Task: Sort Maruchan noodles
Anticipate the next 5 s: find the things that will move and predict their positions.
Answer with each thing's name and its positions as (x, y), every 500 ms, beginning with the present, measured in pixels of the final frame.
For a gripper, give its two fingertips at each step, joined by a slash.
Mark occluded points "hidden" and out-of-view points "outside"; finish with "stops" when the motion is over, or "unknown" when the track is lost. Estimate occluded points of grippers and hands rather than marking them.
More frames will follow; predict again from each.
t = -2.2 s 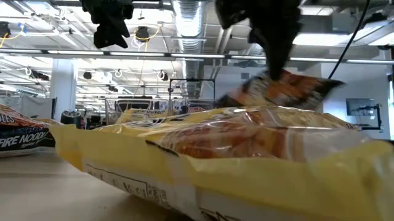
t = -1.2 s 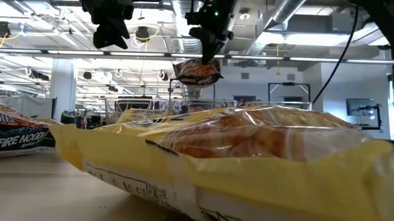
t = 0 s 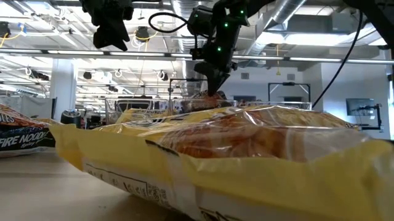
black and orange noodle packet: (206, 109) (205, 114) (204, 120) (204, 125) stops
light blue noodle packet: (65, 133) (65, 133) (65, 133) (65, 133) (65, 133) (65, 133) (65, 133) (65, 133) (65, 133) (66, 133) (70, 118)
robot's left gripper: (127, 49)/(129, 40) (127, 49)/(129, 40) (126, 48)/(129, 40) (113, 28)/(114, 14) (86, 3)/outside (63, 28)/(62, 15) (43, 74)/(45, 65) (40, 112)/(46, 106) (33, 135)/(40, 133) (39, 137)/(41, 137) (61, 116)/(61, 116)
robot's right gripper: (210, 95)/(212, 94) (207, 97)/(212, 96) (195, 89)/(201, 94) (175, 30)/(179, 41) outside outside outside outside outside outside outside

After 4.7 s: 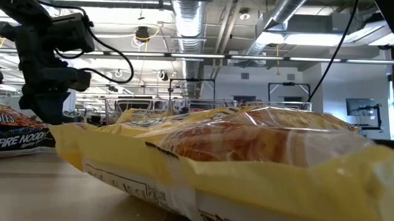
light blue noodle packet: (67, 133) (73, 107) (88, 84) (103, 60) (115, 41) (115, 41) (116, 39) (128, 41) (134, 39) (133, 41) (154, 55)
robot's left gripper: (43, 137)/(43, 137) (79, 92)/(79, 92) (105, 41)/(105, 41) (116, 27)/(116, 27) (118, 27)/(118, 27) (118, 27)/(118, 27) (119, 25)/(119, 25) (135, 23)/(135, 23) (140, 26)/(140, 26) (140, 25)/(140, 24) (136, 25)/(136, 13)
robot's right gripper: outside outside outside outside/(190, 12) outside/(181, 21) (160, 13)/(170, 35) (154, 28)/(164, 48) (152, 29)/(162, 48) (158, 36)/(162, 44) (159, 41)/(160, 42) (162, 41)/(163, 42)

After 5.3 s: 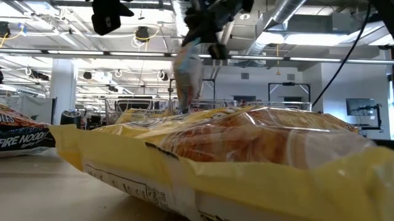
light blue noodle packet: (188, 75) (221, 66) (255, 69) (268, 90) (265, 112) (273, 120) (277, 125) stops
robot's left gripper: (132, 13)/(131, 1) (130, 13)/(130, 3) (131, 16)/(132, 7) (131, 17)/(131, 8) (127, 24)/(128, 15) (128, 26)/(129, 18) (128, 26)/(129, 18) (118, 6)/outside (108, 16)/(107, 6) (103, 20)/(103, 9) (91, 5)/outside
robot's right gripper: (181, 44)/(181, 45) (220, 42)/(220, 42) (255, 48)/(255, 48) (265, 68)/(265, 69) (263, 92)/(262, 92) (272, 94)/(271, 94) (270, 89)/(269, 90) (244, 42)/(247, 53) (270, 0)/(266, 20) outside/(257, 16) outside/(229, 1)

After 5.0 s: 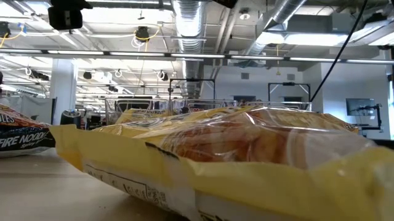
yellow noodle packet: (231, 163) (231, 163) (231, 163) (231, 163) (233, 163) (226, 163) (187, 161) (190, 149) (191, 103) (179, 38) (172, 0)
robot's left gripper: (91, 5)/outside (85, 1)/outside (87, 5)/outside (90, 17)/(92, 6) (96, 28)/(98, 18) (98, 31)/(100, 20) (98, 30)/(100, 20) (96, 30)/(99, 19) (96, 31)/(99, 18) (110, 15)/outside (132, 3)/outside
robot's right gripper: outside/(229, 1) outside outside/(237, 19) (299, 48)/(240, 75) (324, 91)/(255, 108) (307, 151)/(246, 150) (270, 178)/(251, 176) (253, 145)/(253, 145) (209, 74)/(209, 74) (198, 25)/(198, 26) outside

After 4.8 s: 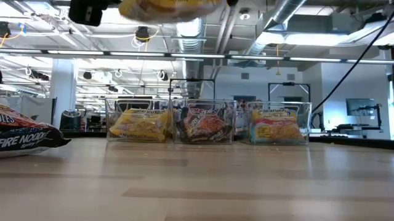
yellow noodle packet: (172, 0) hidden hidden hidden hidden hidden hidden (160, 44) (152, 65) (145, 86) (138, 104)
robot's left gripper: (128, 3)/outside outside outside outside outside outside outside (140, 29)/(140, 28) (136, 55)/(136, 55) (125, 76)/(124, 76) (126, 91)/(126, 91)

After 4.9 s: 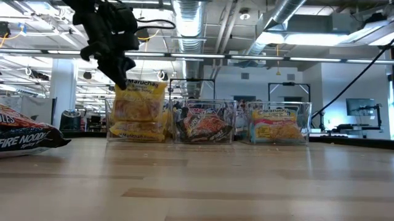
yellow noodle packet: (139, 103) (138, 112) (137, 118) stops
robot's left gripper: (126, 88)/(126, 88) (125, 103)/(125, 103) (126, 104)/(125, 102) (120, 99)/(119, 97) (134, 48)/(134, 38) outside outside outside outside outside outside

